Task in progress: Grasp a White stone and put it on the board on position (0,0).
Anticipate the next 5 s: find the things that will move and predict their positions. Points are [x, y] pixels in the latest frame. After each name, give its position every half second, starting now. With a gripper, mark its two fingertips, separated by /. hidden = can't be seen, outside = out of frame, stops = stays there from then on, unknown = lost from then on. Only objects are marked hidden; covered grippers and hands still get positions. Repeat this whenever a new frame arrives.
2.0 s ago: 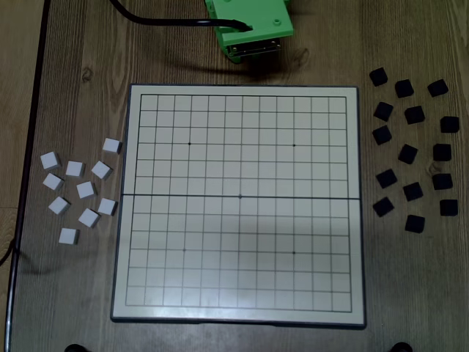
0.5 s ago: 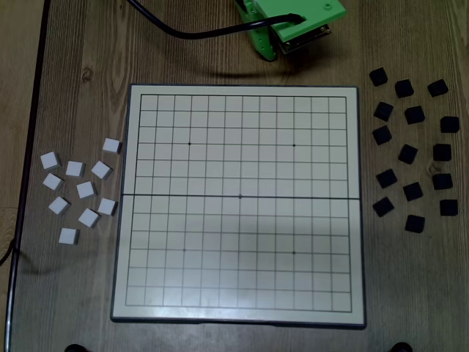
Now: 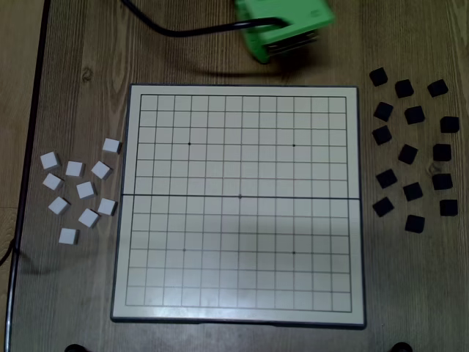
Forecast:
gripper: [247, 29]/[251, 28] [232, 28]/[233, 28] [221, 26]/[221, 26] [208, 1]/[209, 2] [176, 7]/[177, 7] [123, 25]/[124, 25] [59, 78]/[60, 78] [43, 117]/[44, 117] [42, 147]/[51, 145] [53, 150]/[63, 148] [50, 160]/[61, 158]

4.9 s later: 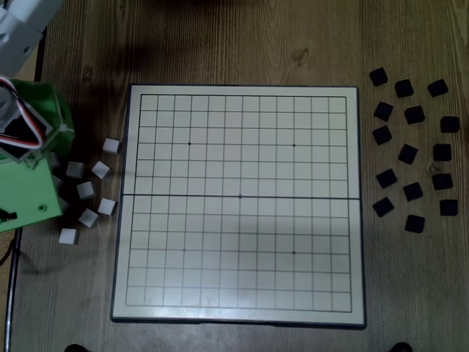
white cube stone: [50, 161] [50, 161] [50, 161] [51, 160] [51, 160] [59, 143] [77, 102] [108, 70] [171, 72] hidden hidden
gripper: [52, 157]/[63, 154] [52, 166]/[63, 163] [51, 165]/[63, 163] [51, 165]/[62, 162] [50, 164]/[53, 164] [49, 162]/[51, 161] [55, 107]/[57, 106] [106, 34]/[109, 34] [179, 30]/[181, 31] [236, 63]/[239, 64] [236, 125]/[239, 125]

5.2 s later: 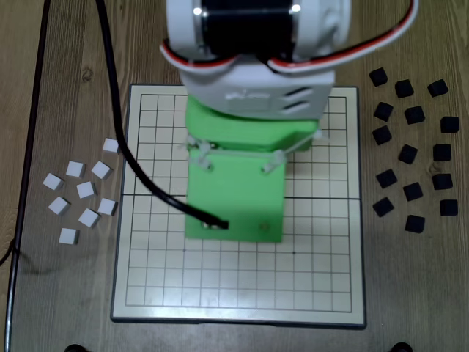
gripper: [235, 135]/[238, 135] [231, 148]/[233, 148] [231, 161]/[233, 161] [231, 167]/[234, 167] [232, 181]/[234, 181] [232, 182]/[234, 182] [226, 185]/[229, 185] [226, 184]/[229, 184] [227, 184]/[229, 184] [229, 184]/[242, 184] [229, 184]/[242, 184]

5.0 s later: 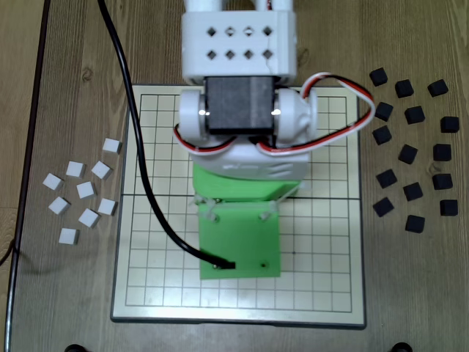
gripper: [229, 184]/[242, 184] [232, 162]/[246, 162] [231, 169]/[244, 169] [231, 169]/[244, 169] [237, 114]/[248, 114] [228, 38]/[233, 38] [230, 50]/[231, 50] [230, 46]/[231, 46] [231, 27]/[231, 27] stops

